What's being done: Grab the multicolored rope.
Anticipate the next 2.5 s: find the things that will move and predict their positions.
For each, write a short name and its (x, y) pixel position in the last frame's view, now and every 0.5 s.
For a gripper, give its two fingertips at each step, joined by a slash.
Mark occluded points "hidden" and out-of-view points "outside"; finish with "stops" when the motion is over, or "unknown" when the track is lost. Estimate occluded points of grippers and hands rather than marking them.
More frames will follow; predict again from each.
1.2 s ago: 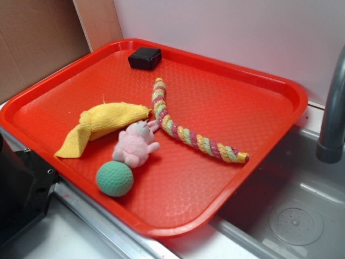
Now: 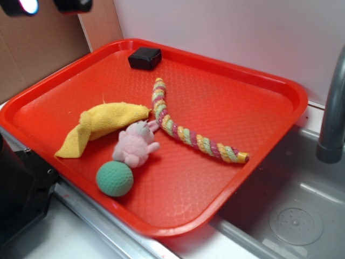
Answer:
multicolored twisted rope: (186, 134) (186, 134) (186, 134) (187, 134) (188, 134) (177, 138)
robot's right gripper: (35, 10)/(77, 6) (90, 48)/(134, 41) (129, 81)/(170, 75) (155, 102)/(192, 97) (163, 102)/(184, 99) (145, 86)/(162, 87)

